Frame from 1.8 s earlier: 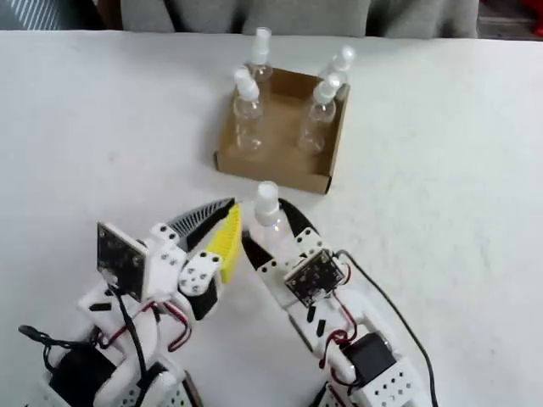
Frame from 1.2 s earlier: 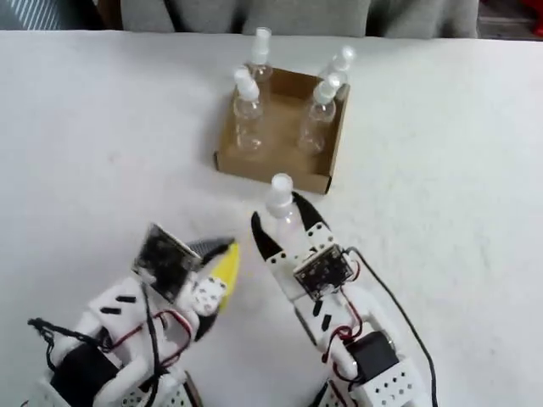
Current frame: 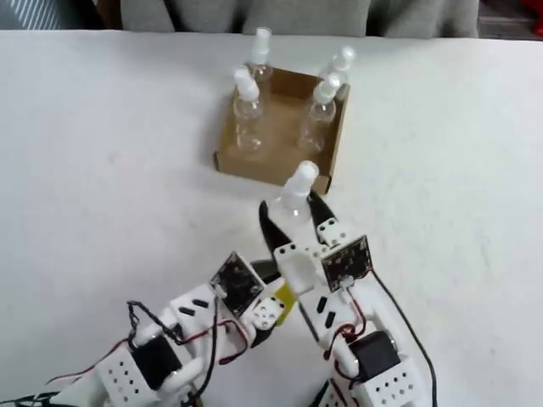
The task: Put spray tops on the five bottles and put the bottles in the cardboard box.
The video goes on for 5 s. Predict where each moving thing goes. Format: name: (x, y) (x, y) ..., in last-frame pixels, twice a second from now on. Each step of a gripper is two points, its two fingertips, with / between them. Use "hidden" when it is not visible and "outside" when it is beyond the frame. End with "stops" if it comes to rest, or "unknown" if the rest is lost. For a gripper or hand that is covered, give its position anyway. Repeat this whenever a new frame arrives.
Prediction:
clear spray bottle: (290, 209) (291, 210) (292, 215) (293, 219) (294, 220) (316, 200) (324, 180) (330, 150) (323, 130) stops
left gripper: (293, 268)/(297, 274) (288, 259)/(293, 265) (288, 259)/(293, 264) (290, 260)/(293, 265) (287, 256)/(291, 261) (278, 266)/(281, 270) (228, 249)/(232, 254) (196, 245)/(201, 249) (194, 247)/(199, 252) stops
right gripper: (263, 200)/(309, 188) (264, 202)/(309, 190) (265, 207)/(310, 194) (265, 210)/(312, 199) (268, 206)/(315, 197) (293, 183)/(340, 178) (300, 162)/(351, 161) (309, 131)/(358, 131) (303, 115)/(345, 114) (304, 115)/(345, 113) (303, 121)/(343, 118)

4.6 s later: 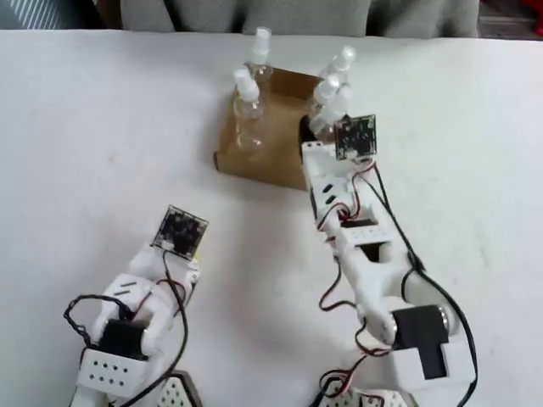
right gripper: (305, 115)/(345, 114) (302, 123)/(343, 119) (301, 125)/(342, 121) (302, 125)/(343, 121) (302, 124)/(345, 120) (302, 125)/(350, 120) (302, 126)/(363, 122) (303, 127)/(374, 127) (303, 127)/(365, 125) (301, 126)/(349, 121) (299, 128)/(341, 120)

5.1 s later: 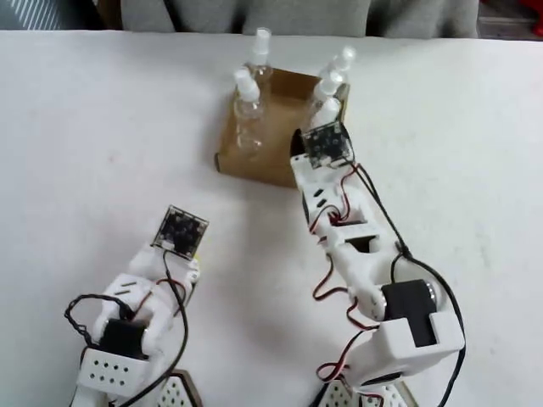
right gripper: (299, 128)/(339, 120) (300, 127)/(337, 118) (301, 128)/(339, 120) (303, 128)/(342, 122) (305, 128)/(344, 122) (305, 127)/(345, 122) (304, 127)/(346, 120) (304, 129)/(348, 118) stops

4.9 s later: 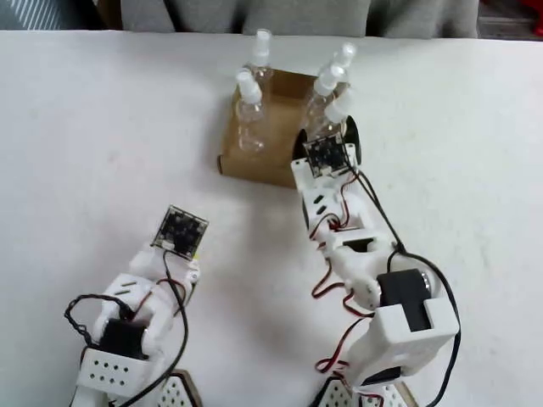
left gripper: (196, 249)/(200, 254) (196, 249)/(200, 254) (196, 249)/(200, 254) (196, 249)/(200, 254) (196, 249)/(200, 254) (196, 249)/(200, 254) (196, 249)/(200, 254) (196, 250)/(200, 254) (195, 251)/(199, 255) (193, 253)/(198, 257) (172, 260)/(177, 263)
right gripper: (304, 129)/(350, 115) (305, 128)/(351, 116) (306, 127)/(352, 117) (308, 129)/(353, 119) (309, 139)/(350, 128) (310, 158)/(344, 148) (311, 178)/(337, 168) (318, 197)/(337, 190) (334, 216)/(346, 213) (349, 235)/(356, 237) (335, 277)/(341, 274)

